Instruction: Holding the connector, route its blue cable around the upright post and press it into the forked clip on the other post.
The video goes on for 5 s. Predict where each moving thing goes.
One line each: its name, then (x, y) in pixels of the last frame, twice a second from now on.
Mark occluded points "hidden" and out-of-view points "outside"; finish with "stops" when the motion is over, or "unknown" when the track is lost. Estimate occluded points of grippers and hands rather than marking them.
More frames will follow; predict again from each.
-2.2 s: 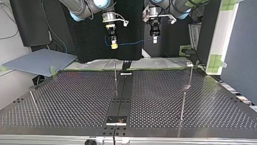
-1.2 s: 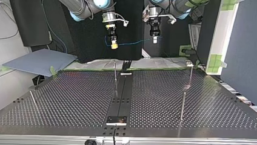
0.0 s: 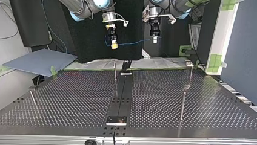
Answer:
robot's right gripper: (115, 46) (115, 46) (115, 46) (115, 46) (115, 46) (115, 46) (115, 46) (116, 45) (118, 42) stops

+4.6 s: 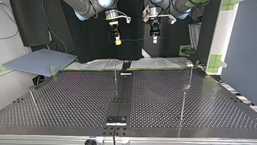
blue cable with connector: (134, 40) (134, 40) (133, 43) (131, 46) (134, 54) (140, 64) (146, 74) (150, 79) (155, 86) (160, 92) (164, 96)
robot's left gripper: (155, 42) (155, 42) (149, 44) (153, 47) (160, 58) (178, 71) (191, 81) (198, 88) (207, 95) (213, 106) (215, 110)
robot's right gripper: (118, 42) (119, 42) (117, 46) (113, 49) (108, 57) (103, 67) (108, 77) (113, 82) (113, 86) (119, 92) (121, 95)

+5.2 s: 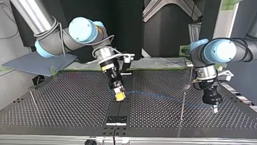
blue cable with connector: (165, 97) (162, 97) (161, 95) (160, 92) (158, 87) (156, 83) (153, 79) (151, 77) (149, 74) (146, 73) (144, 73)
robot's left gripper: (216, 111) (206, 110) (199, 108) (195, 104) (191, 102) (190, 102) (188, 101) (184, 99) stops
robot's right gripper: (122, 95) (124, 96) (127, 94) (131, 86) (133, 75) (131, 67) (128, 60) (126, 53) (123, 48) (117, 42) (114, 45)

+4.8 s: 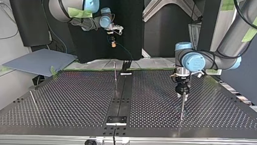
blue cable with connector: (145, 73) (143, 74) (141, 75) (140, 73) (139, 70) (139, 72) (140, 72) stops
robot's left gripper: (183, 98) (183, 98) (182, 98) (182, 97) (181, 96) (179, 95) (176, 90) (180, 85) (187, 80) (201, 89) (212, 97)
robot's right gripper: (115, 44) (110, 47) (104, 49) (100, 48) (99, 39) (98, 43) (101, 44) stops

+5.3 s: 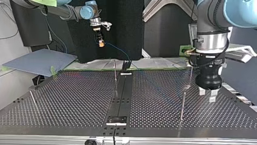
robot's left gripper: (208, 97) (193, 92) (197, 87) (194, 84) (193, 84) (190, 85) (176, 89) (161, 88) (156, 90) (159, 91) (159, 90)

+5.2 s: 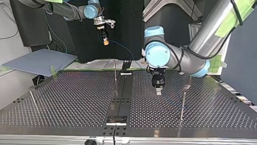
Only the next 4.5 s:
robot's left gripper: (160, 90) (162, 91) (156, 94) (150, 91) (150, 83) (150, 74) (145, 67) (141, 63) (135, 59) (131, 58)
robot's right gripper: (107, 42) (107, 42) (107, 42) (107, 42) (107, 42) (107, 42) (105, 43) (104, 45) (104, 47) (104, 50)

